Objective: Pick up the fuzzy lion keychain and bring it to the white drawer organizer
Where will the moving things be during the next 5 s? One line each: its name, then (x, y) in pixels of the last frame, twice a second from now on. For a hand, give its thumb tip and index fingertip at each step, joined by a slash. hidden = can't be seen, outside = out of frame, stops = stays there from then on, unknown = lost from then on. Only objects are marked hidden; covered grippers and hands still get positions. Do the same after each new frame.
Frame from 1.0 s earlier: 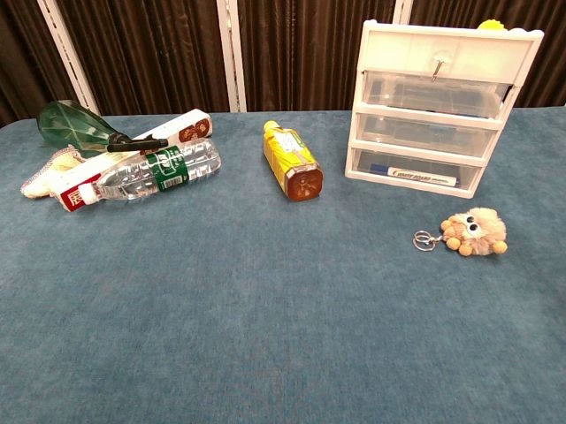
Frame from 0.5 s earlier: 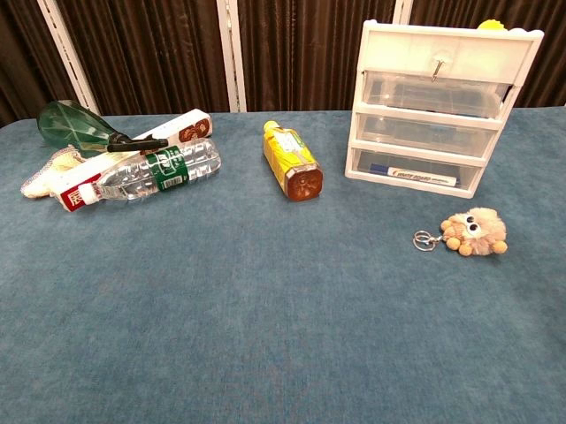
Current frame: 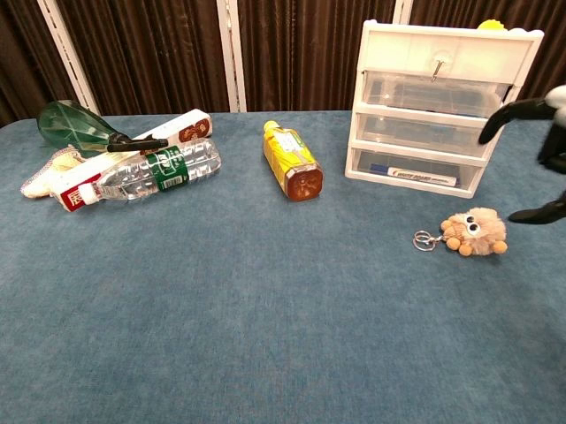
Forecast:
fuzzy lion keychain: (471, 233) (471, 233) (471, 233) (471, 233) (471, 233) (471, 233) (471, 233) (471, 233) (457, 228) (428, 202) (407, 153)
white and black robot hand: (510, 217)/(482, 141) (429, 231)/(423, 195) (427, 241)/(425, 212) (420, 246)/(421, 226) (420, 245)/(430, 231) (420, 245)/(431, 232) (424, 237)/(433, 232) (420, 229)/(431, 227) (414, 201)/(424, 199) (411, 151)/(421, 150) (416, 97)/(426, 98)

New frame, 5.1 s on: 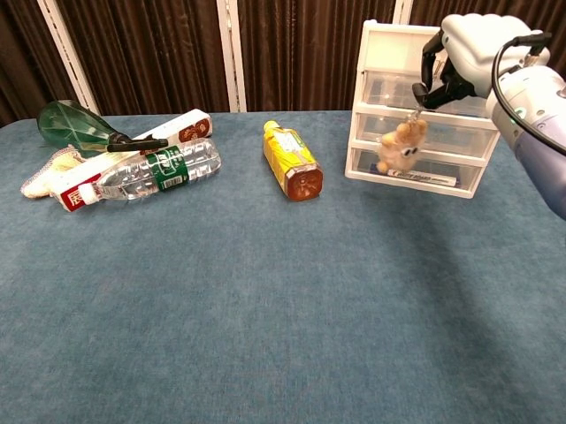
fuzzy lion keychain: (403, 143) (402, 124) (424, 117) (431, 121) (429, 122) (427, 123) (427, 123) (424, 125) (422, 127) (415, 132) (415, 133)
white and black robot hand: (417, 87)/(427, 87) (415, 65)/(425, 66) (432, 55)/(443, 56) (445, 62)/(455, 63) (441, 64)/(452, 64) (439, 63)/(449, 65) (440, 64)/(451, 66) (432, 68)/(443, 69) (425, 72)/(434, 64) (423, 80)/(423, 36) (425, 72)/(424, 11)

